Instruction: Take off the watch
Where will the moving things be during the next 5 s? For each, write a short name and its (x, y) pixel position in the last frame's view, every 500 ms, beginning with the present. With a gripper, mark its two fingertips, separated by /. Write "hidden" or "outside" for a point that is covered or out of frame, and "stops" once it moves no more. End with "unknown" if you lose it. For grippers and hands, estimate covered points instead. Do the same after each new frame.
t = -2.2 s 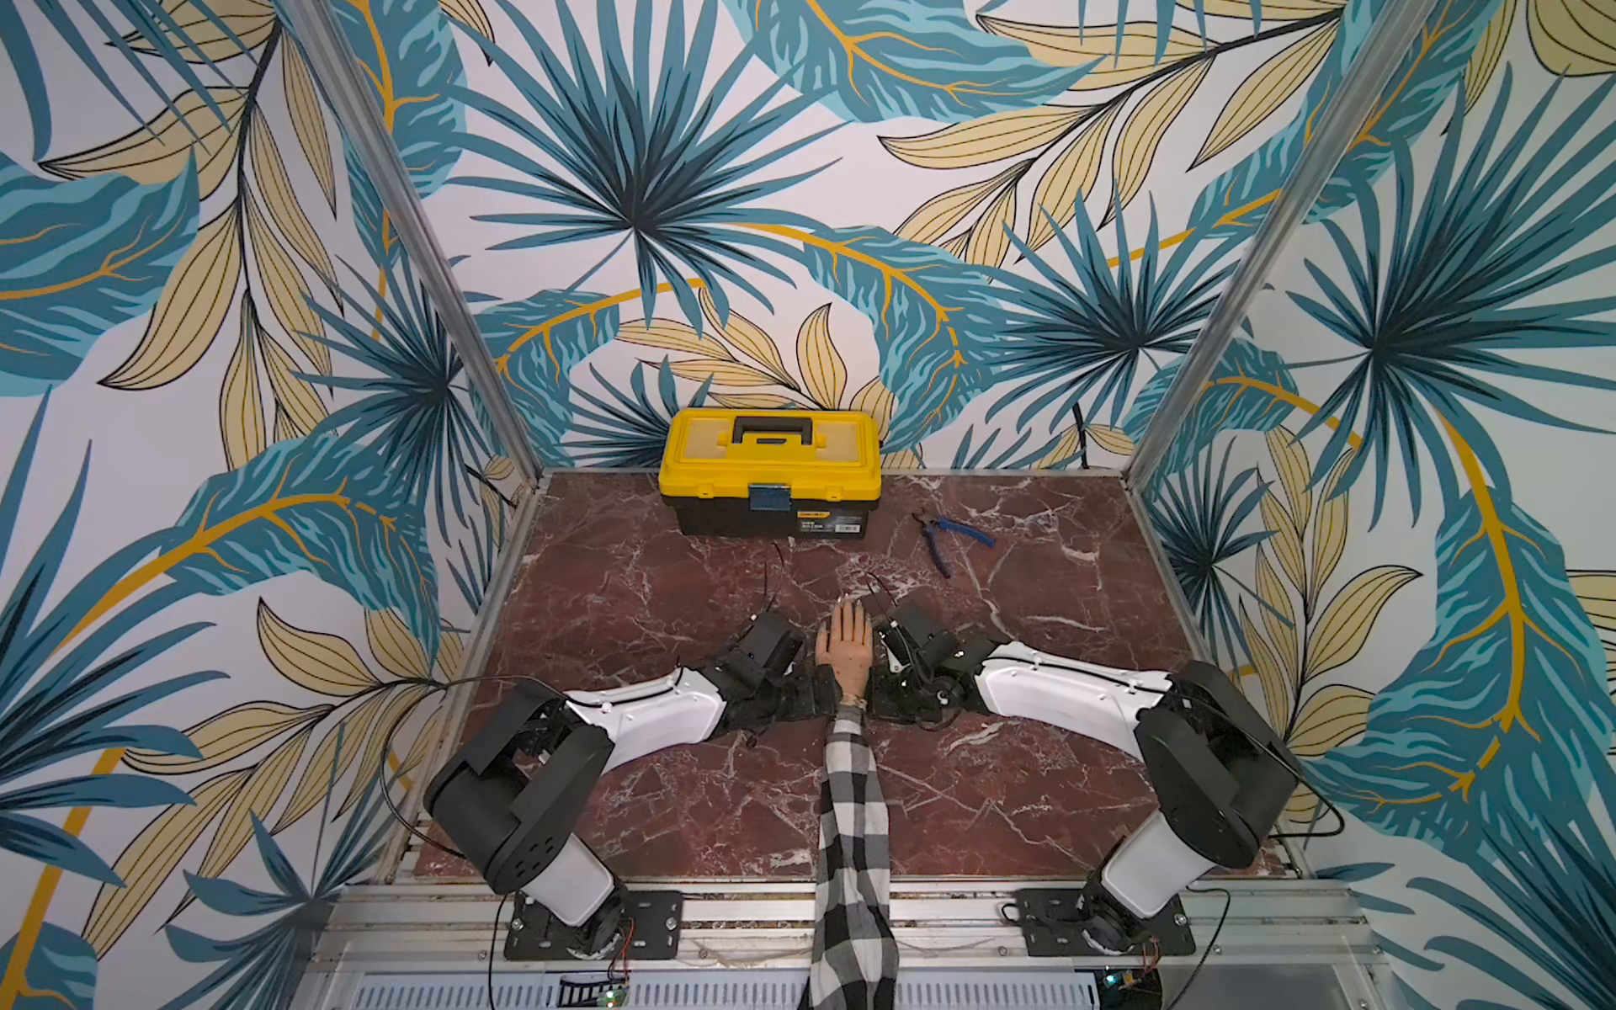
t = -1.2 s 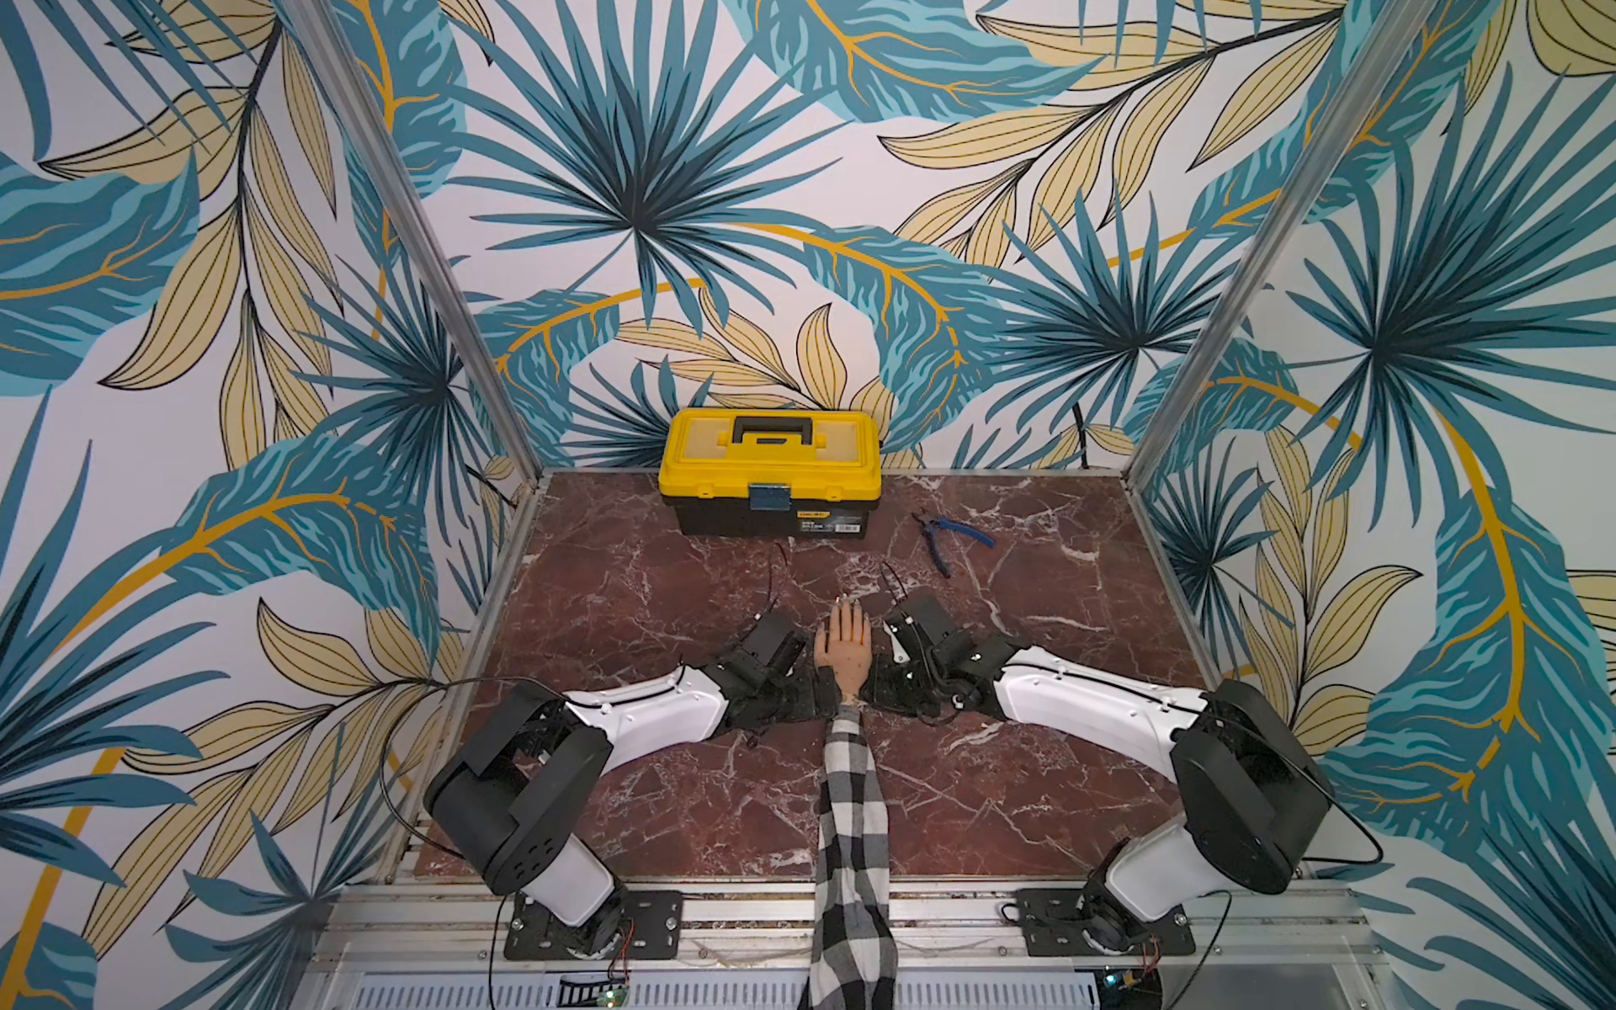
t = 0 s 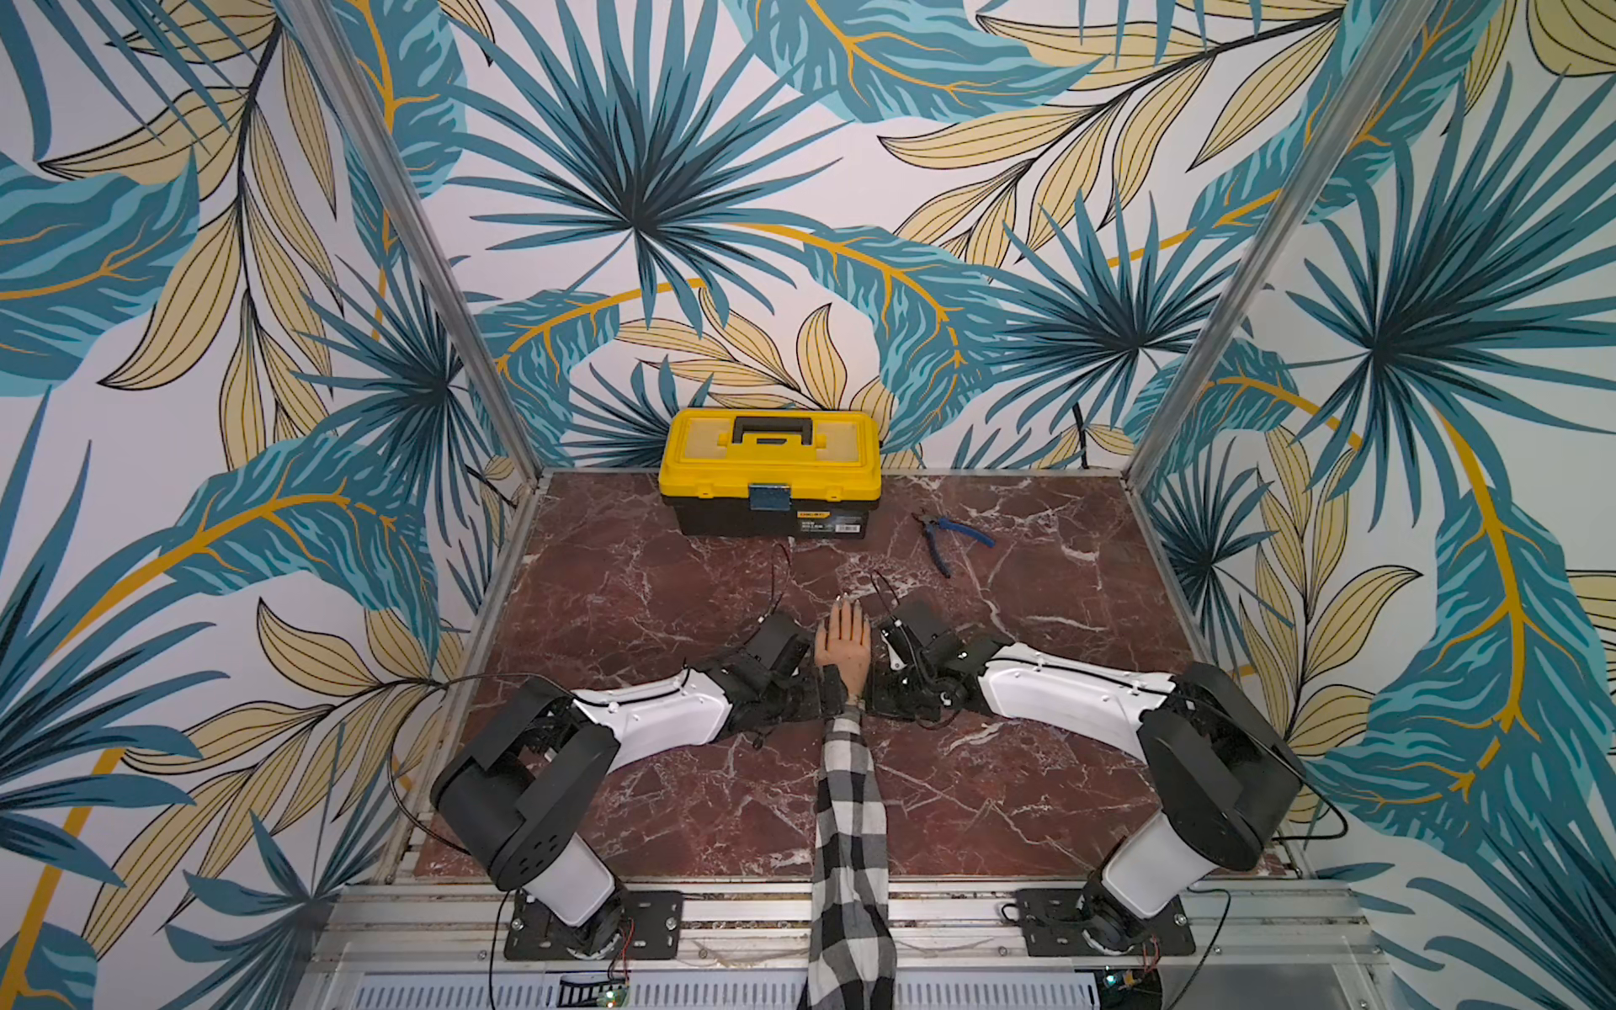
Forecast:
beige wristwatch: (846, 710) (862, 706) (866, 709) (870, 714) (880, 712) (867, 710) (862, 708) (855, 703) (856, 703) (863, 703) (870, 704)

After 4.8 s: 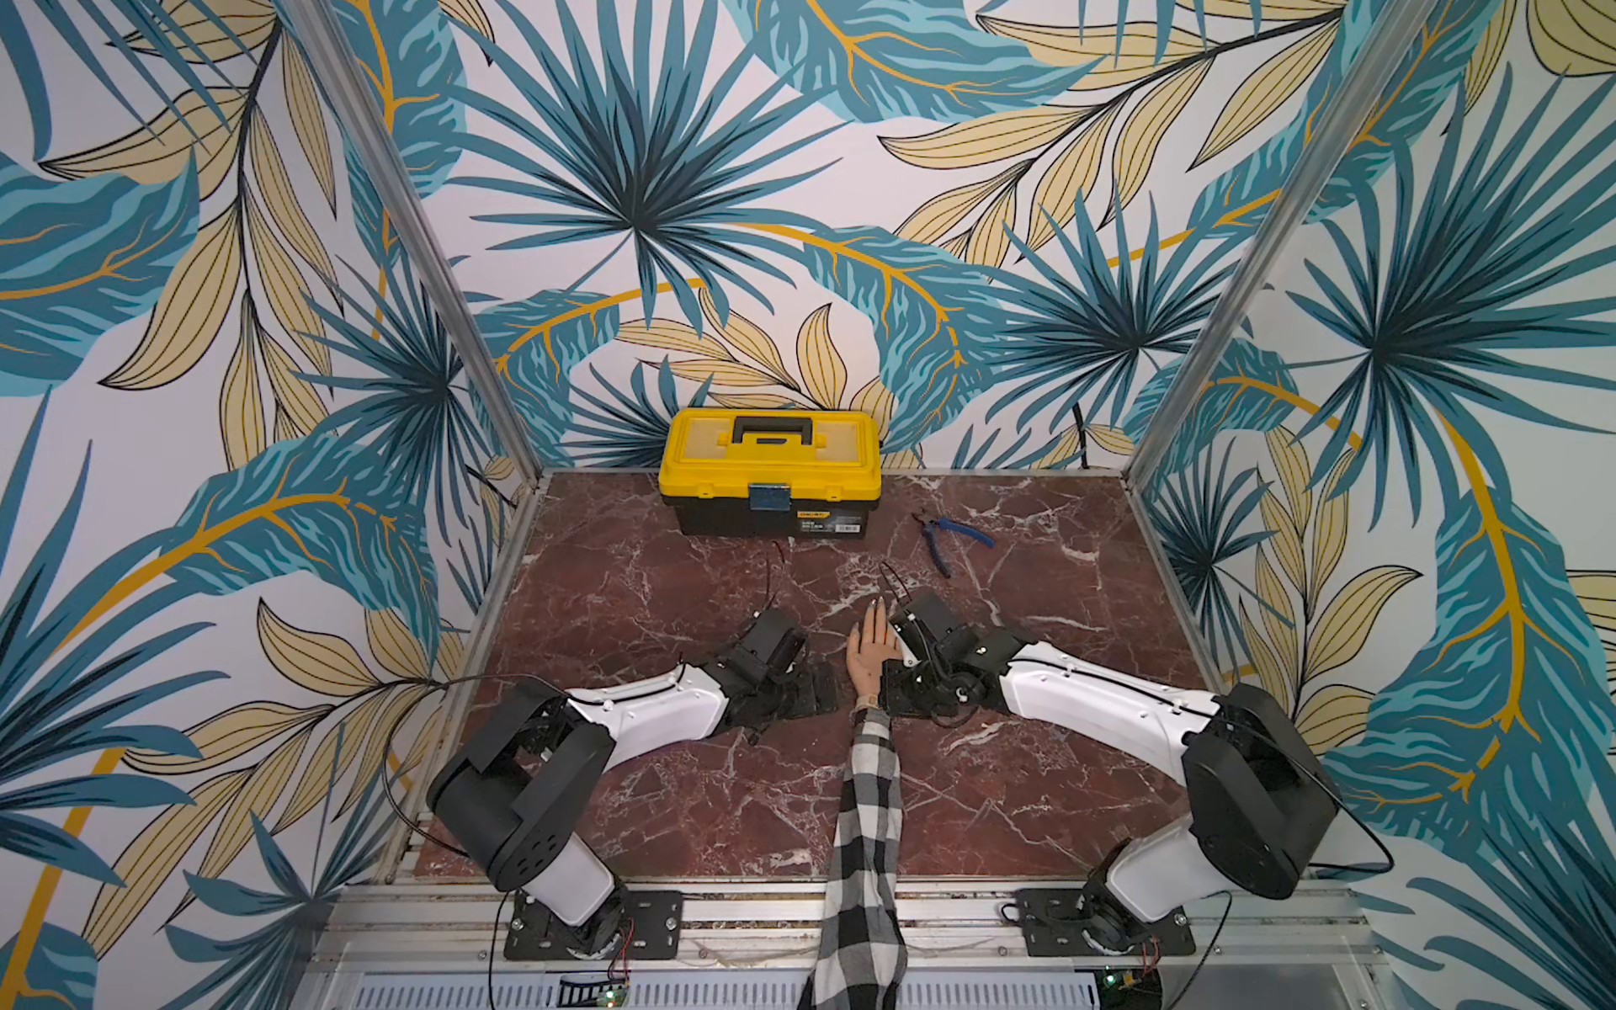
left gripper: (836, 674)/(838, 707) (851, 672)/(851, 704) (874, 664)/(871, 697) (888, 670)/(885, 703) (898, 675)/(895, 708) (892, 675)/(888, 708) (869, 670)/(867, 704) (848, 671)/(847, 705) (837, 683)/(834, 715) stops

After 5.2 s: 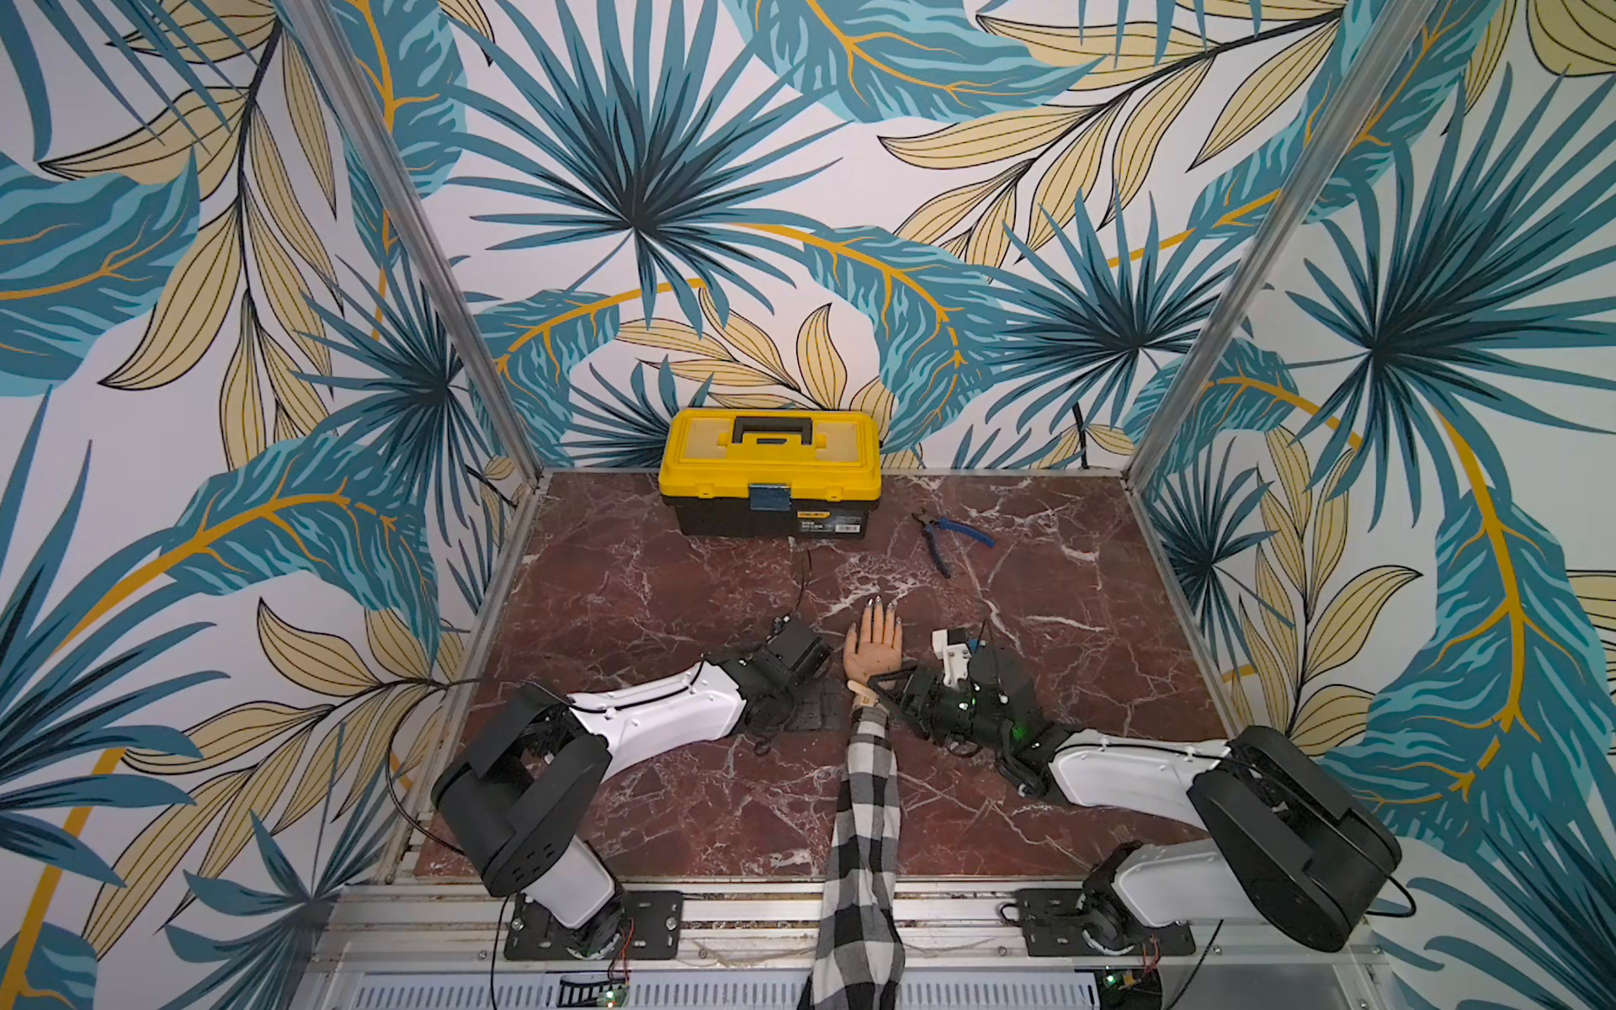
left gripper: (841, 689)/(838, 722) (841, 689)/(838, 722) (841, 689)/(838, 722) (841, 689)/(838, 722) (841, 689)/(838, 722) (839, 687)/(837, 720) (827, 673)/(827, 706) (820, 664)/(821, 699) (818, 661)/(821, 697) (825, 654)/(828, 692) (852, 626)/(856, 663)
right gripper: (869, 679)/(879, 694) (884, 694)/(891, 704) (879, 690)/(887, 700) (878, 691)/(886, 701) (870, 683)/(880, 696) (863, 679)/(874, 695) (892, 693)/(893, 717) (879, 701)/(884, 729) stops

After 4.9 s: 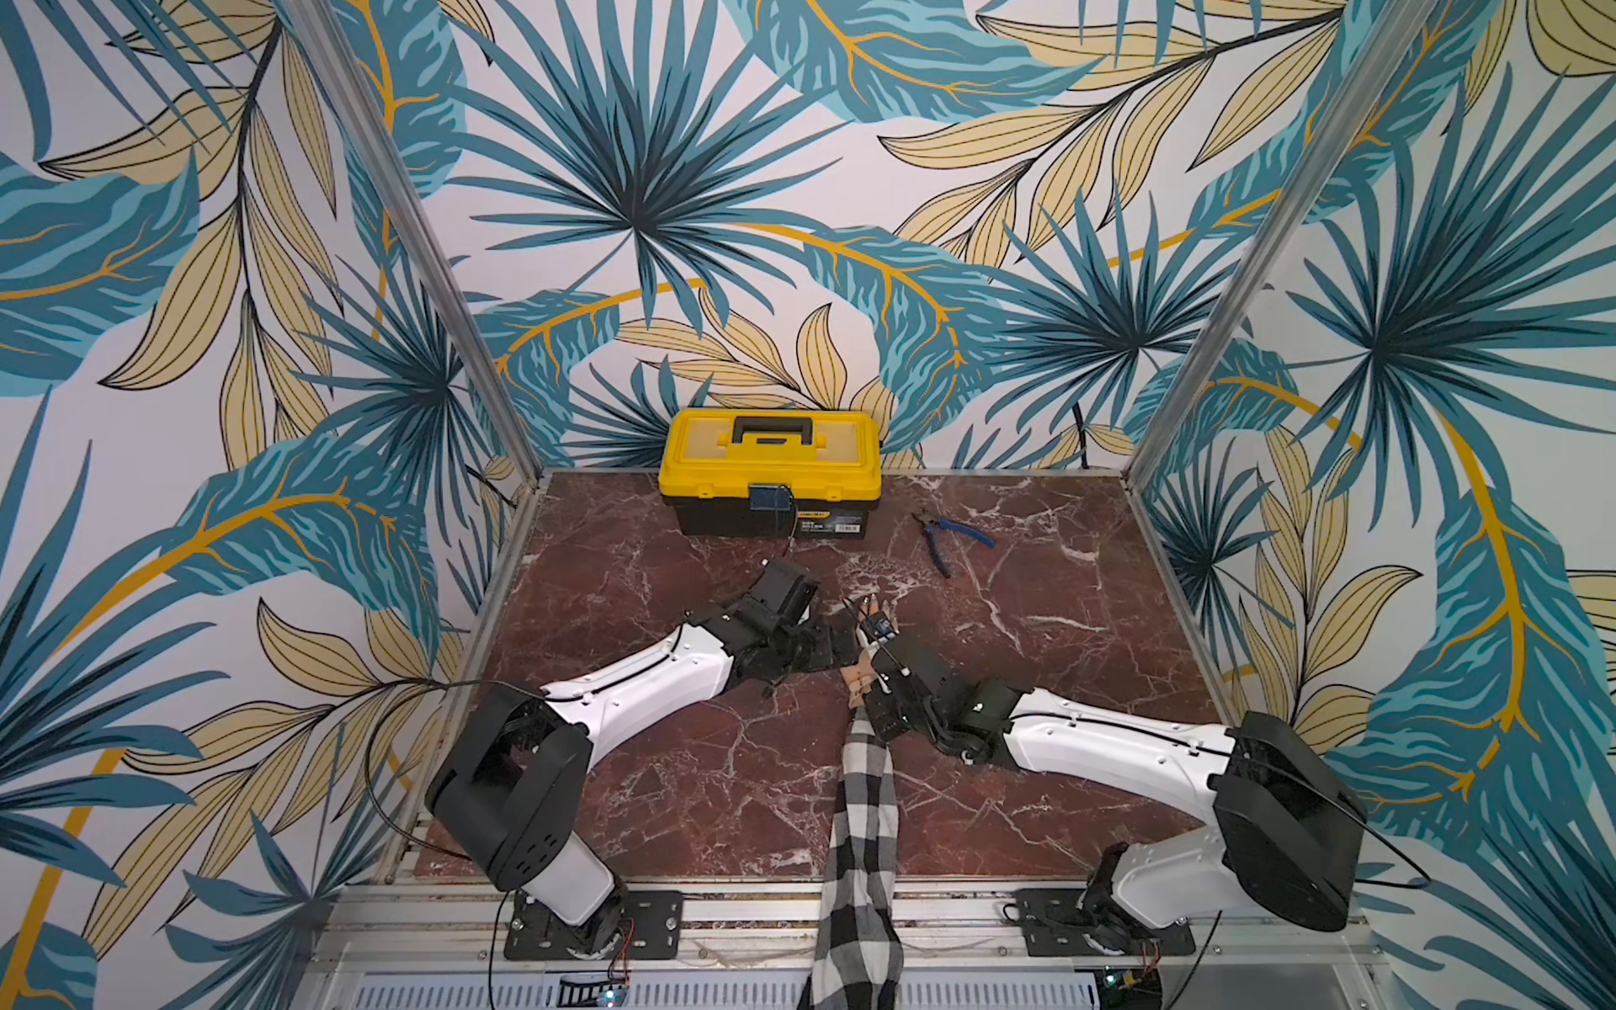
beige wristwatch: (861, 694) (854, 708) hidden hidden hidden (1053, 710) (987, 692) (962, 677) stops
left gripper: (851, 621)/(856, 659) (855, 655)/(856, 690) (832, 655)/(834, 692) (808, 639)/(815, 679) (799, 634)/(806, 675) (798, 636)/(805, 674) (798, 644)/(805, 682) (798, 639)/(805, 677) (752, 578)/(755, 619) (679, 605)/(684, 643) (665, 617)/(670, 655)
right gripper: (864, 694)/(874, 725) (870, 692)/(880, 725) (897, 663)/(903, 698) (958, 633)/(959, 670) (1041, 633)/(1037, 671) (1028, 654)/(1043, 679) (954, 641)/(975, 664) (871, 581)/(871, 614) (1007, 568)/(1000, 609) (1032, 608)/(1027, 644) (1024, 620)/(1019, 655)

